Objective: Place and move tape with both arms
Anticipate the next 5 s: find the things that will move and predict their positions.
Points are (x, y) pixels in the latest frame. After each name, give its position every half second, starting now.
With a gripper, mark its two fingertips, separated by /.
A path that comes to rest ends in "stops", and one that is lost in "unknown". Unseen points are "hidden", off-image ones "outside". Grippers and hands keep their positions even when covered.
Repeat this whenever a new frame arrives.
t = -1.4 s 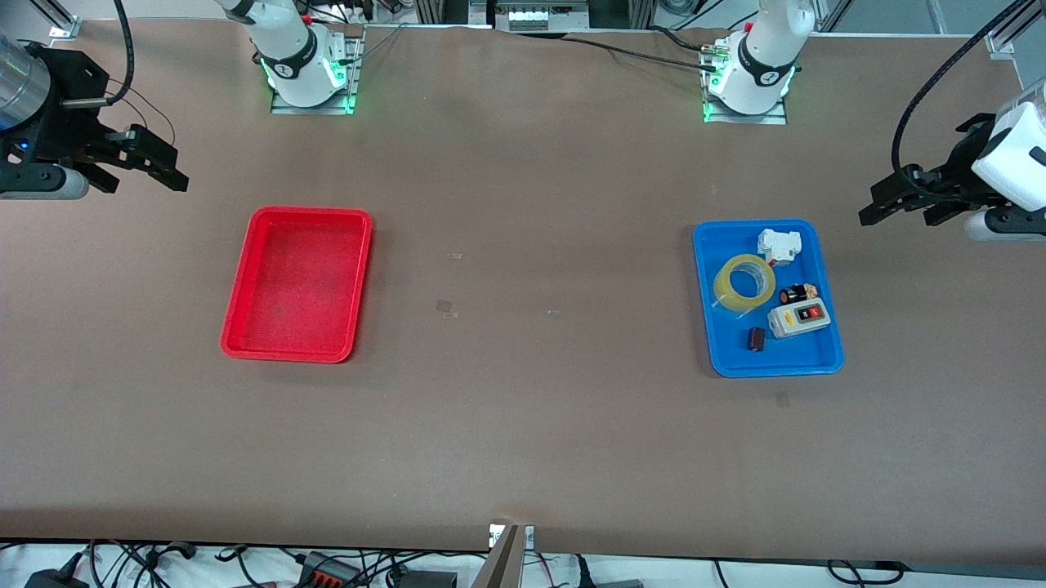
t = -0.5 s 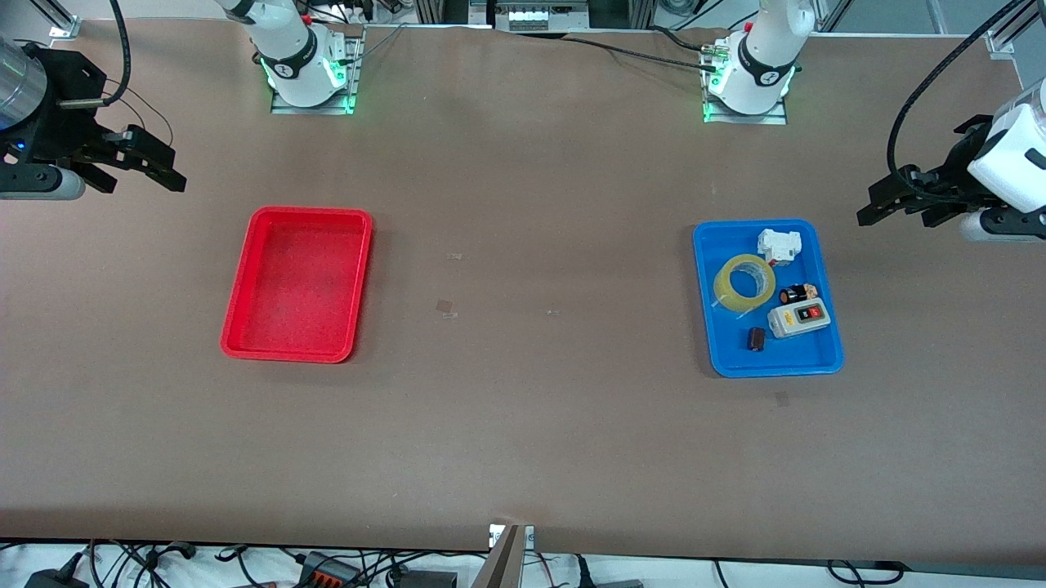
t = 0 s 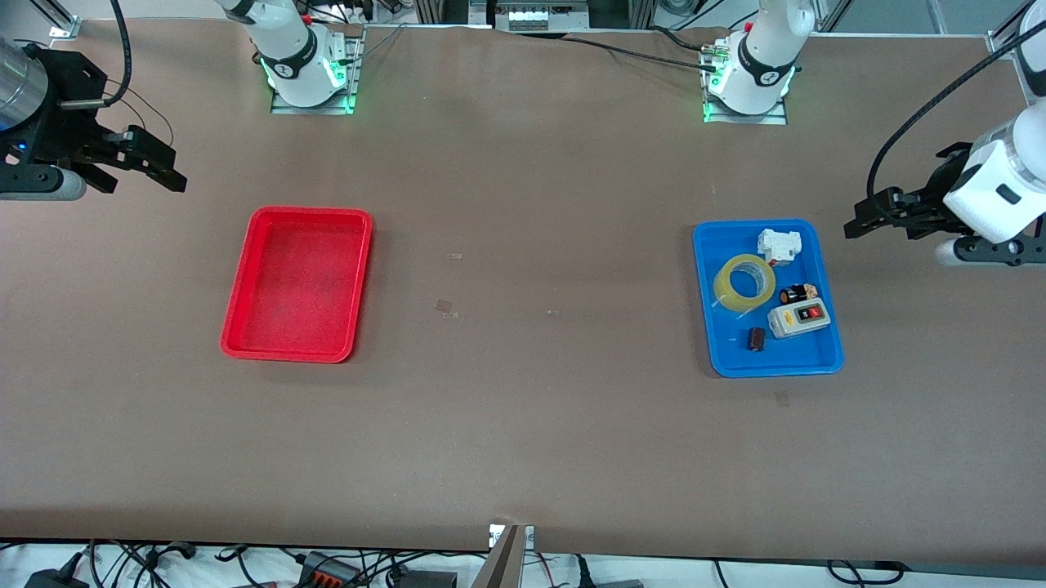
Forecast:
yellow tape roll: (744, 284) (744, 284) (744, 284) (744, 284) (744, 284) (744, 284) (744, 284) (744, 287) (690, 277) (626, 265) (564, 254)
robot's left gripper: (853, 230)/(915, 231) (815, 260)/(868, 260) (778, 285)/(824, 285) (759, 286)/(801, 285) (750, 283)/(790, 282) (746, 282)/(786, 281) (745, 282)/(780, 281) (755, 285)/(766, 284) (762, 281)/(773, 281) (682, 261)/(694, 262) (580, 249)/(591, 249)

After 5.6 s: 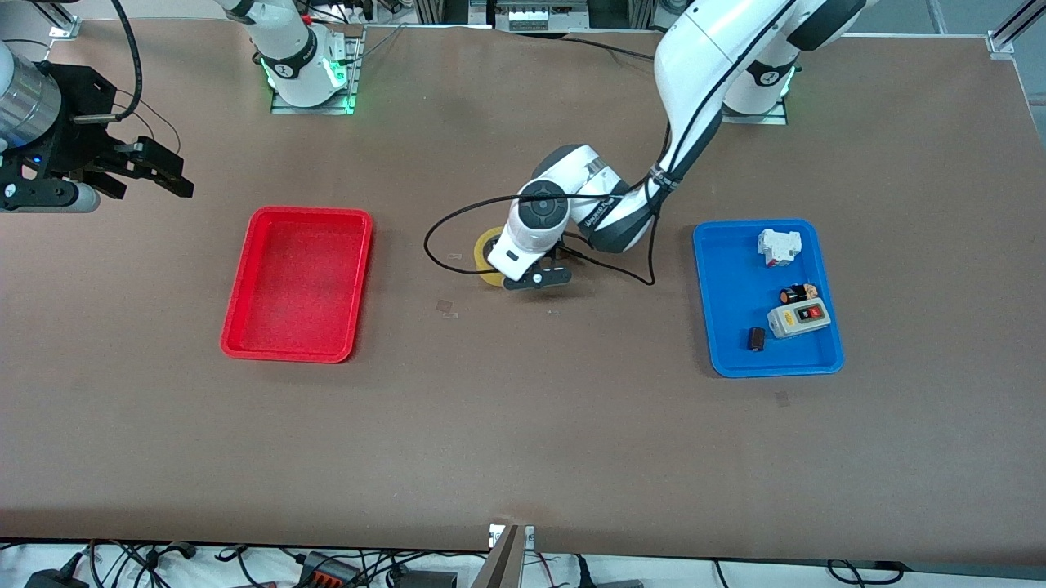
yellow tape roll: (503, 256) (494, 265) (494, 270) (495, 276) (495, 276) (495, 276) (495, 276) (495, 276) (495, 276) (453, 274) (383, 269)
robot's left gripper: (517, 252)/(528, 251) (504, 256)/(518, 253) (499, 281)/(539, 270) (572, 283)/(619, 269) (696, 268)/(751, 258) (791, 268)/(849, 260) (872, 263)/(930, 249) (855, 246)/(915, 240) (854, 231)/(916, 229) (842, 219)/(904, 218) (846, 219)/(909, 219)
robot's right gripper: (115, 187)/(182, 187) (116, 187)/(182, 188) (137, 191)/(202, 190) (272, 230)/(329, 227) (381, 247)/(430, 245) (429, 260)/(473, 257) (448, 263)/(490, 260) (451, 271)/(491, 269) (468, 274)/(478, 273) (440, 276)/(450, 276) (345, 271)/(355, 271)

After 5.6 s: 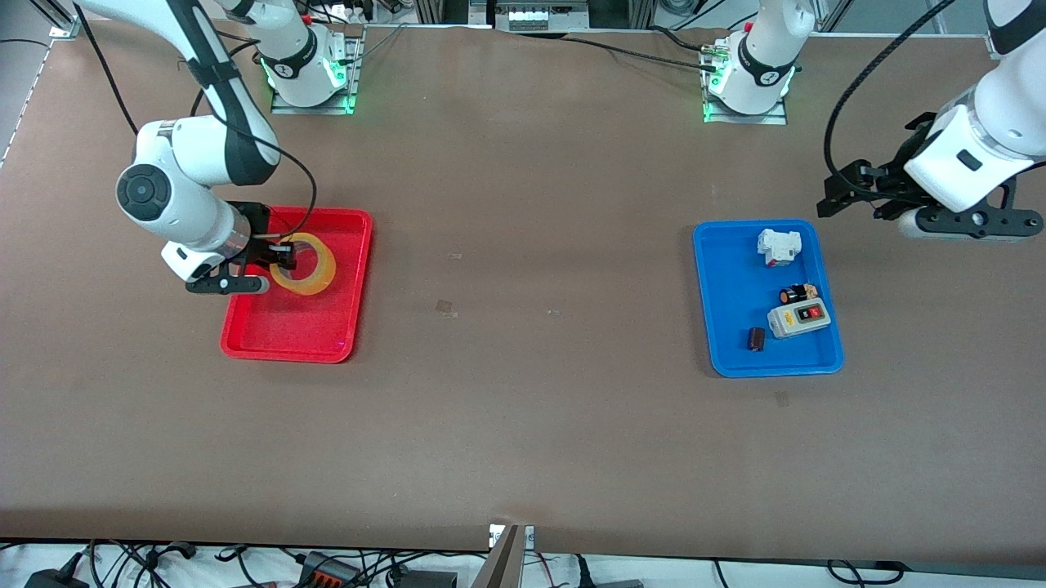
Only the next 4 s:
robot's right gripper: (275, 264)/(285, 263) (267, 269)/(276, 269) (262, 274)/(282, 273) (202, 272)/(250, 268) (127, 244)/(186, 245) (150, 192)/(214, 197) (118, 163)/(185, 169) (118, 175)/(185, 178) (120, 171)/(187, 174)

